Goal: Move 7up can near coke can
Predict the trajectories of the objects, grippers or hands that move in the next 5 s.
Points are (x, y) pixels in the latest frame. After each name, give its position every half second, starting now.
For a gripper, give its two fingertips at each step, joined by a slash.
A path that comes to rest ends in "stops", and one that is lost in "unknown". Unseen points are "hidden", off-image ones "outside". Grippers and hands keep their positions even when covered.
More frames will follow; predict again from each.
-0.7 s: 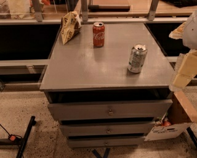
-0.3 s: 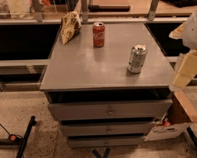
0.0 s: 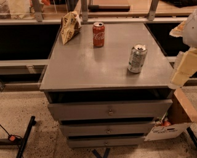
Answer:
silver 7up can: (137, 58) (137, 58) (137, 58) (137, 58) (137, 58) (137, 58) (136, 58) (130, 54) (121, 48) (115, 42) (115, 39)
robot gripper: (172, 87)/(171, 34) (160, 72)/(165, 29) (150, 63)/(160, 31) (142, 62)/(154, 35) (138, 61)/(149, 41) (135, 60)/(143, 46) (134, 60)/(141, 48) (127, 56)/(134, 44) (118, 51)/(125, 38) (111, 45)/(118, 33) (110, 41)/(117, 30)

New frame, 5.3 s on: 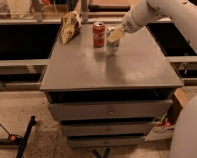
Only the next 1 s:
robot gripper: (108, 40)/(115, 30) (107, 41)/(115, 30) (104, 43)/(116, 28)

